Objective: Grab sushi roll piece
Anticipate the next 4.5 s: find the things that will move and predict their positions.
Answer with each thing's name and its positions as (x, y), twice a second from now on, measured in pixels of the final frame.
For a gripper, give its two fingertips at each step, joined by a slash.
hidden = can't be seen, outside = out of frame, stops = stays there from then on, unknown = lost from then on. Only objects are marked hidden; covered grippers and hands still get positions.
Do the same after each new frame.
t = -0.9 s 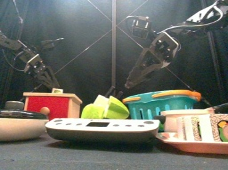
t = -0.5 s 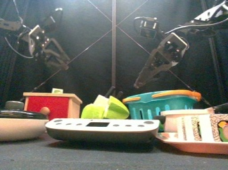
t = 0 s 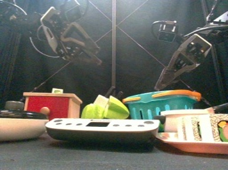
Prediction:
left gripper: (99, 50)/(101, 63) (150, 68)/(145, 81) (162, 83)/(155, 93) (174, 98)/(164, 106) (187, 114)/(174, 119) (187, 113)/(175, 117) (185, 115)/(176, 119) (185, 119)/(175, 122) (185, 123)/(175, 125) (185, 125)/(176, 127)
right gripper: (155, 89)/(158, 91) (162, 90)/(165, 91) (163, 90)/(166, 92) (164, 91)/(167, 92) stops

